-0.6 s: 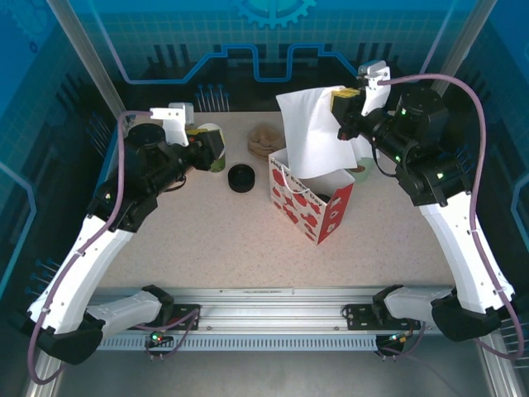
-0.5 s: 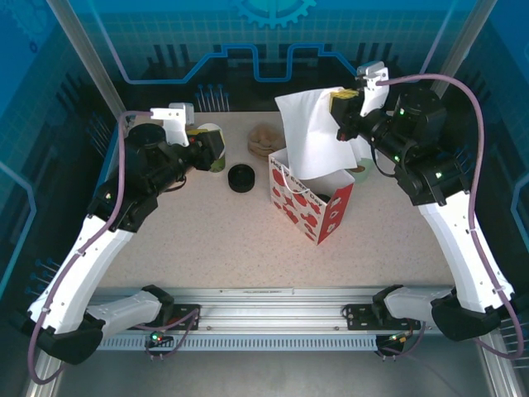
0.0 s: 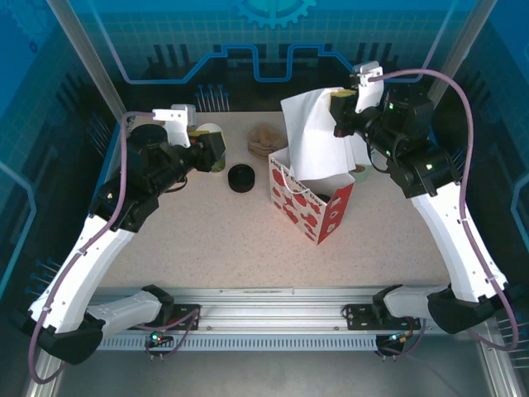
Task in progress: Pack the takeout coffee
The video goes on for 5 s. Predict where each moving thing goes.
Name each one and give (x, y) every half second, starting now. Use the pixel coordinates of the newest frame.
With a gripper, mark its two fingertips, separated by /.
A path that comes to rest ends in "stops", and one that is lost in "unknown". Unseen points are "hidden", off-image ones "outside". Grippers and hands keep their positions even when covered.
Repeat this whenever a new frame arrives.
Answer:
white paper napkin: (321, 134) (317, 137) (313, 139) (315, 141) (318, 144) (321, 144) (317, 148) (317, 155) (312, 169) stops
robot's left gripper: (210, 134)/(222, 134) (210, 134)/(222, 134) (210, 135)/(223, 135) (211, 137)/(224, 137) (212, 137)/(225, 138) (213, 137)/(225, 138) (213, 138)/(225, 139) (215, 141)/(227, 142) (215, 142)/(227, 143) (216, 147)/(229, 148) (190, 176)/(219, 175)
robot's right gripper: (333, 95)/(334, 95) (342, 91)/(342, 91) (322, 105)/(322, 105) (317, 134)/(317, 134) (344, 130)/(345, 130) (352, 123)/(354, 122) (343, 128)/(345, 127) (332, 153)/(342, 150) (332, 149)/(350, 139) (311, 160)/(328, 150) (365, 156)/(399, 154)

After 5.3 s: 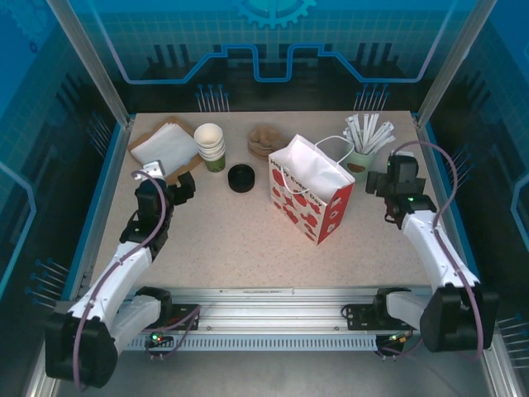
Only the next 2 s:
robot's left gripper: (154, 183)/(184, 174) (162, 190)/(190, 186) (168, 188)/(195, 186) stops
robot's right gripper: (378, 178)/(410, 182) (357, 191)/(387, 193) (351, 185)/(380, 184) (347, 186)/(376, 185) (347, 185)/(375, 184)

